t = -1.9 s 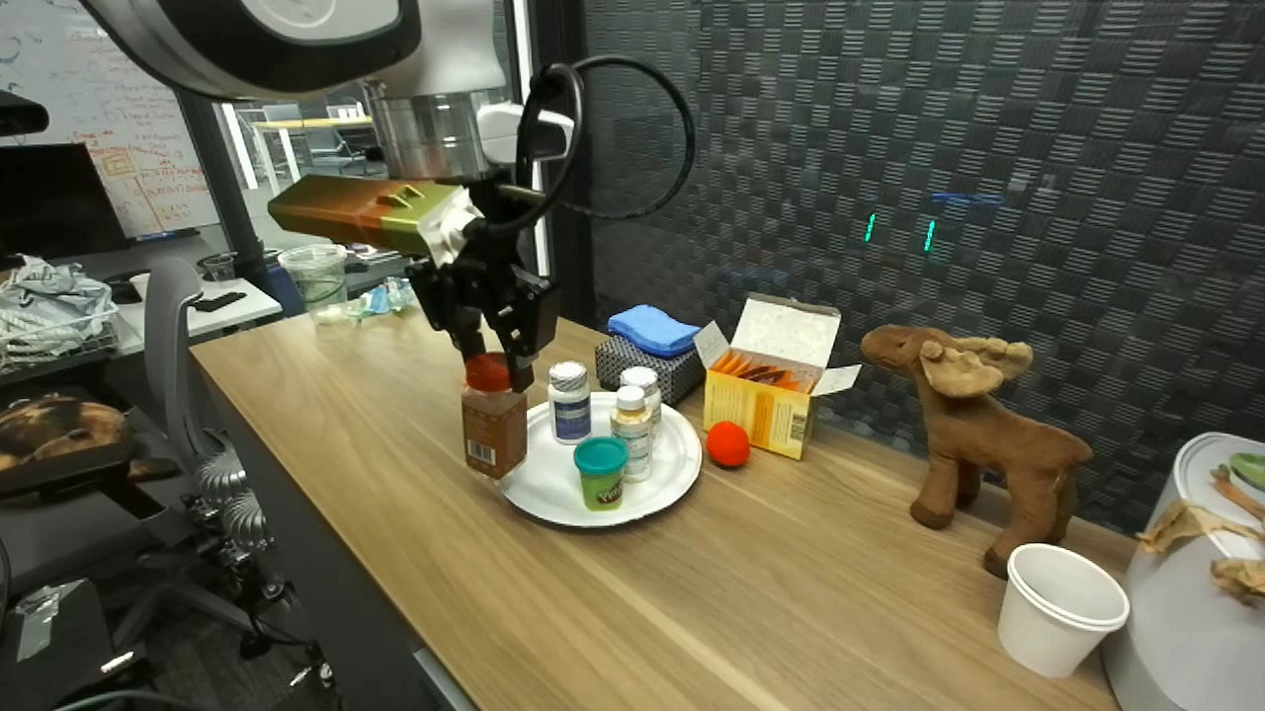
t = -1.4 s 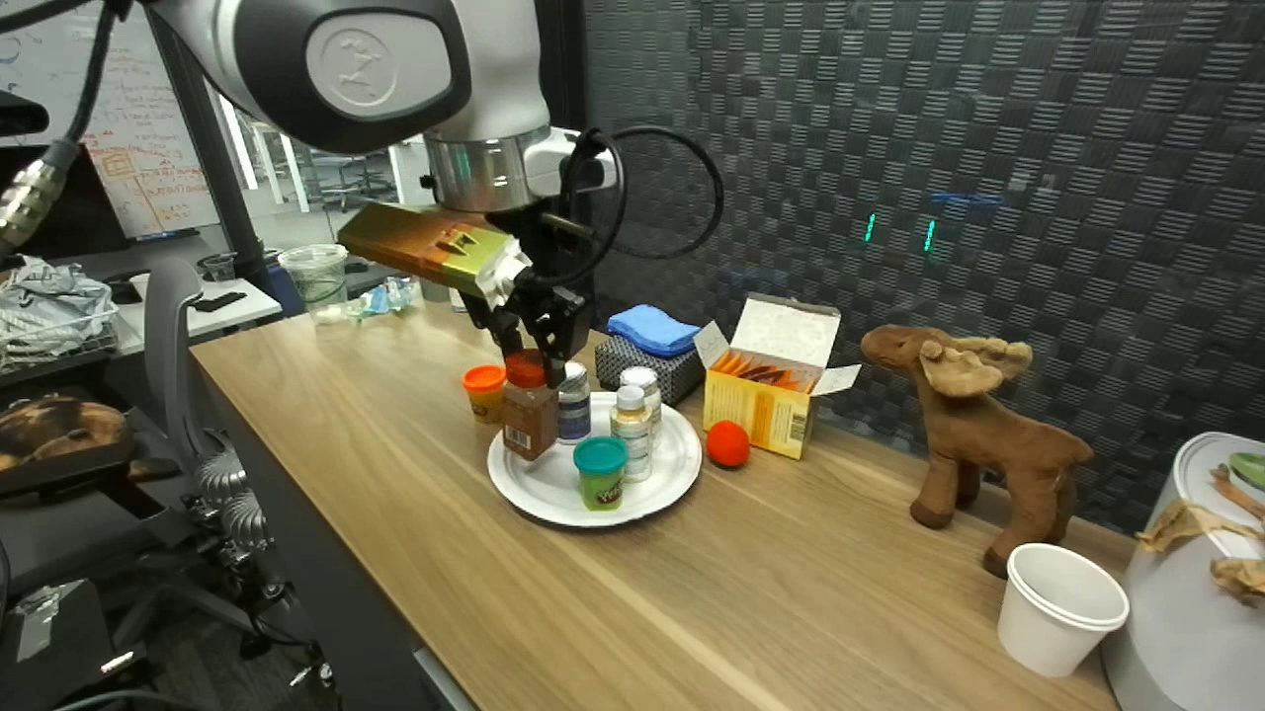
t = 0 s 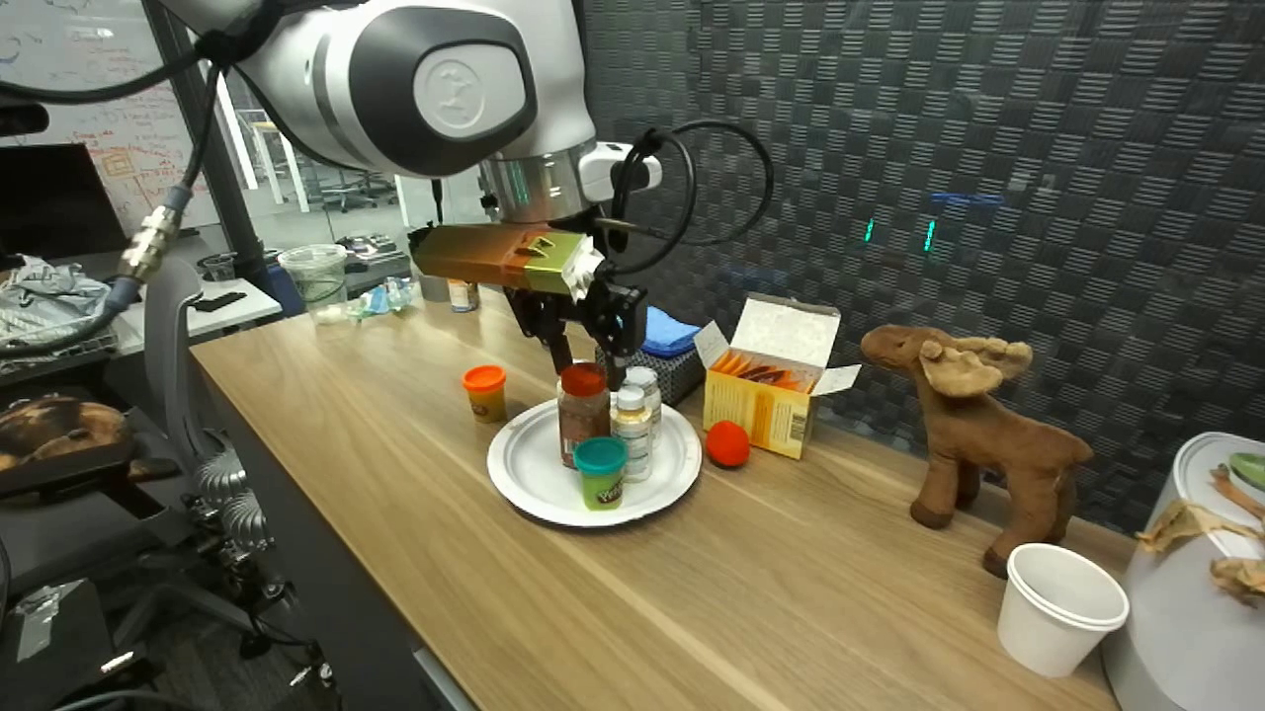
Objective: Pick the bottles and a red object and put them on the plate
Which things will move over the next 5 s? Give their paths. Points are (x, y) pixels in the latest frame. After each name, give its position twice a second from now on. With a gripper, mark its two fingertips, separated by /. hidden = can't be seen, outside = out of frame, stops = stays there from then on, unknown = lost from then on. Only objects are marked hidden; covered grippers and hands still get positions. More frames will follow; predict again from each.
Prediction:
gripper: (617, 382)/(568, 372) (632, 365)/(557, 354) (544, 337)/(472, 325) (519, 337)/(448, 325) (523, 340)/(461, 325) (516, 365)/(475, 351) (496, 368)/(460, 352) (499, 383)/(465, 361) (509, 401)/(483, 381) (509, 387)/(496, 375) (504, 383)/(493, 371)

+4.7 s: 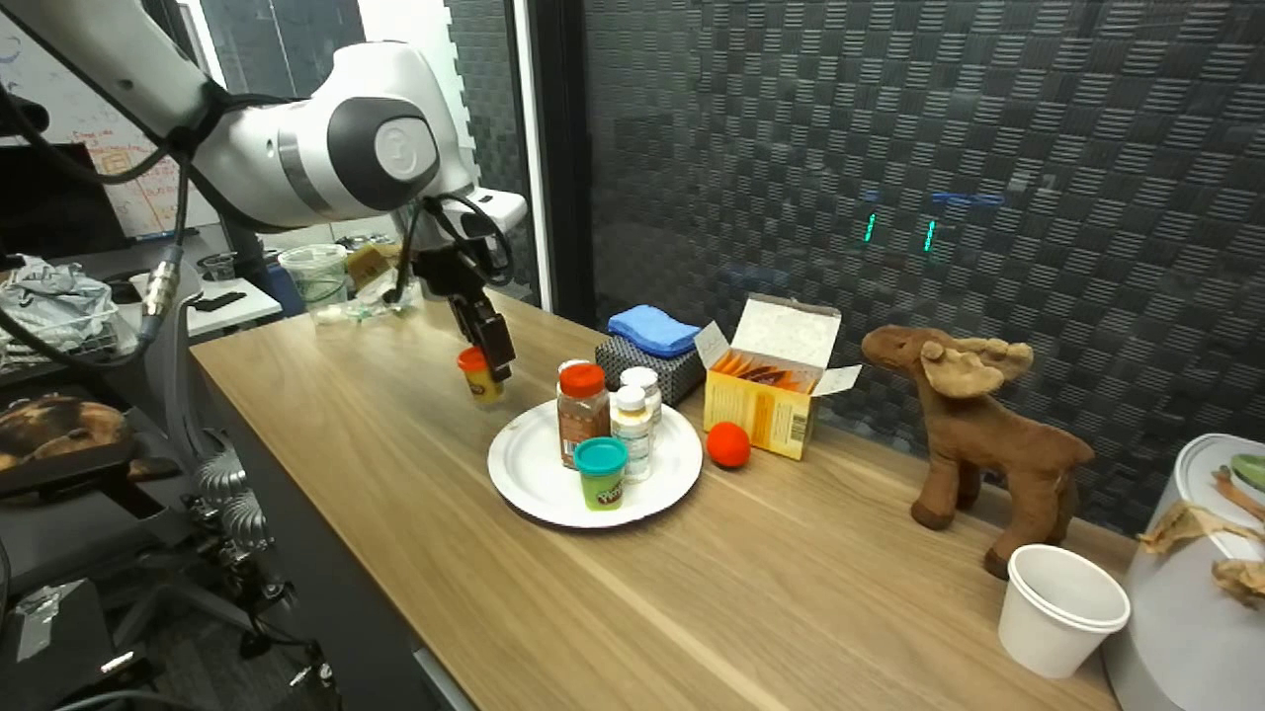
yellow play-doh tub with orange lid: (480, 375) (484, 388) (500, 400) (517, 412) (531, 426) stops
gripper: (505, 381)/(493, 368) (509, 396)/(501, 382) (544, 417)/(539, 399) (558, 425)/(555, 406) (552, 436)/(550, 414) (555, 436)/(550, 395) (537, 411)/(528, 373) (516, 377)/(511, 342) (508, 329)/(504, 300) (523, 357)/(520, 324) (612, 401)/(616, 349)

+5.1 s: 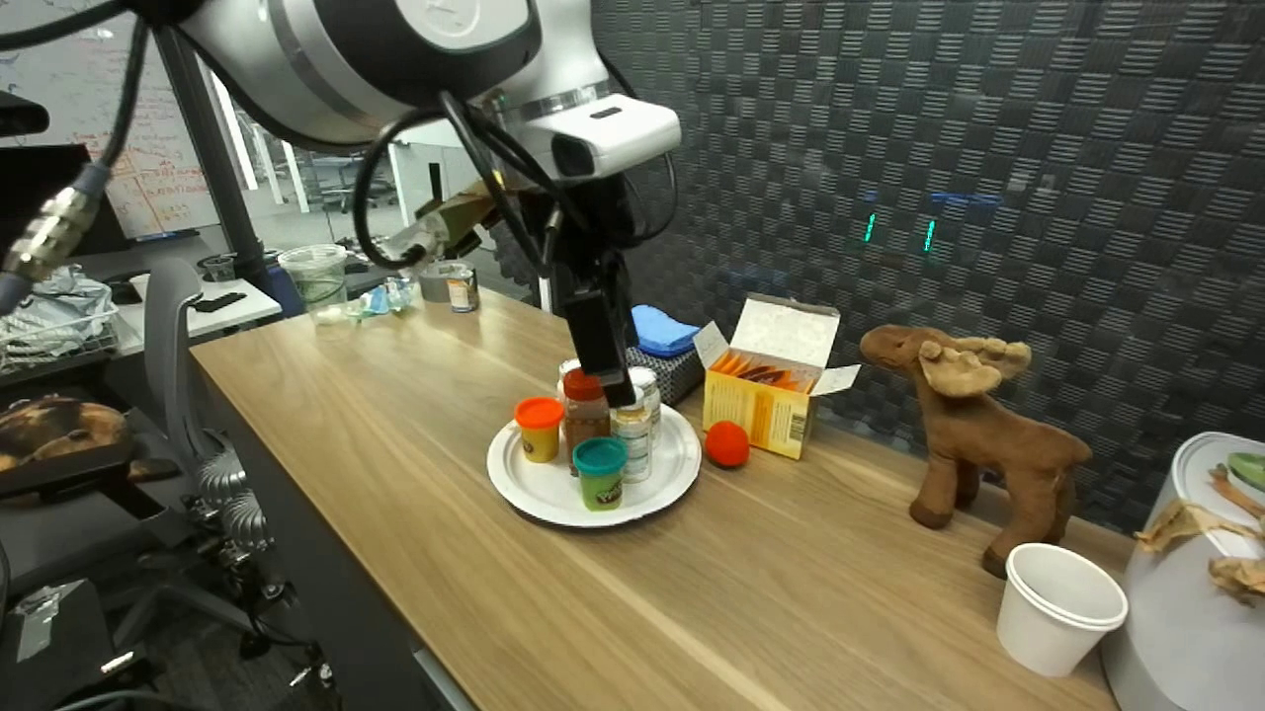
gripper: (625, 401)/(628, 348) (681, 416)/(678, 364) (707, 444)/(699, 392) (720, 465)/(710, 410) (725, 478)/(713, 423) (732, 458)/(724, 425) (745, 445)/(739, 427) (743, 428)/(743, 426) (747, 447)/(738, 418) (748, 480)/(731, 425) (743, 482)/(730, 425)

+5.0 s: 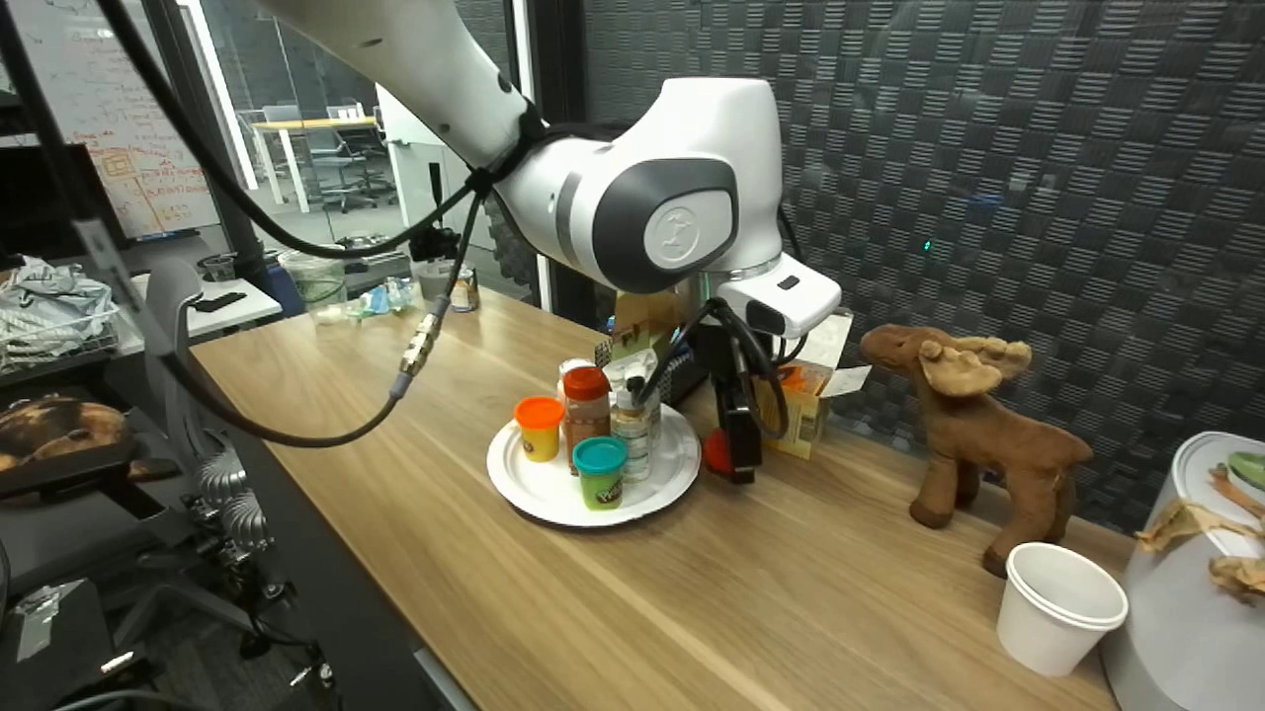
red toy fruit: (725, 452) (723, 453) (721, 440) (720, 450) (732, 440) (692, 423) (606, 417) (516, 414) (509, 444) (531, 455) (551, 461)
gripper: (743, 482)/(730, 425) (736, 482)/(726, 426) (730, 460)/(726, 426) (730, 466)/(728, 431) (746, 465)/(747, 425) (706, 447)/(712, 404) (614, 434)/(624, 393) (506, 427)/(519, 390) (508, 461)/(519, 426) (531, 472)/(539, 437) (556, 471)/(563, 431)

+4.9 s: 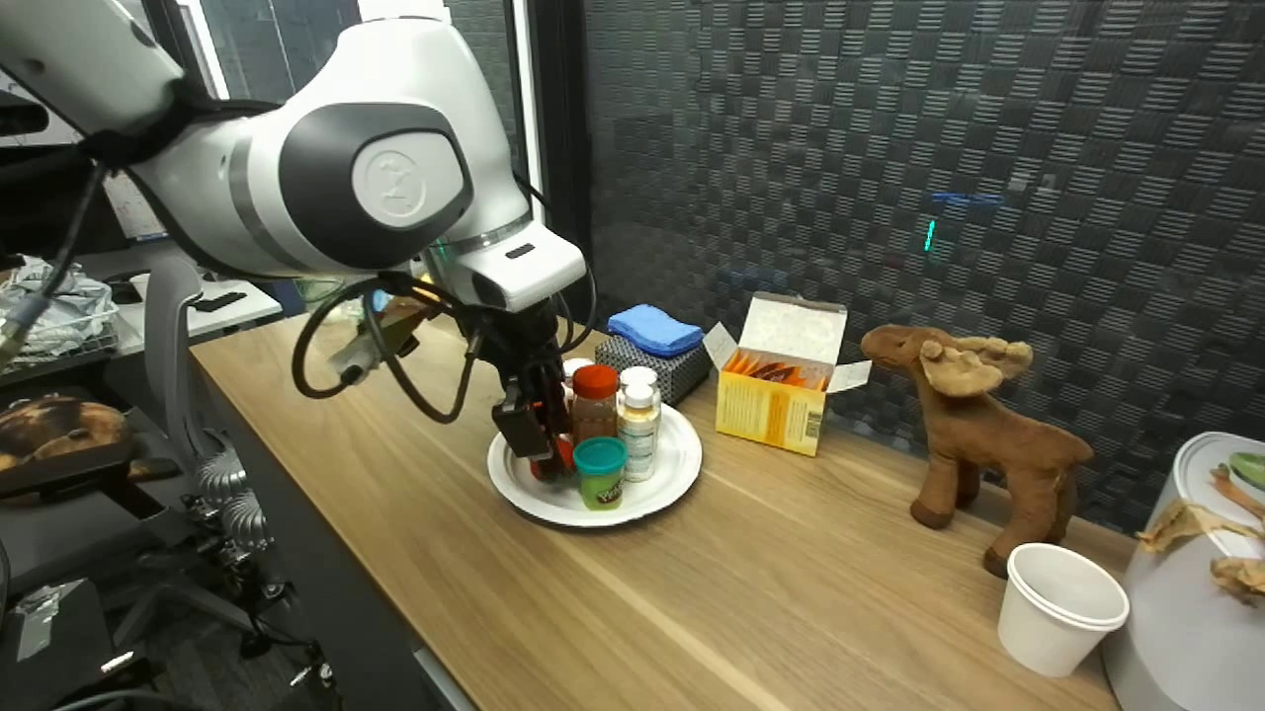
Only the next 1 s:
gripper: (555, 470)/(561, 433) (557, 461)/(565, 403) (502, 393)/(510, 341)

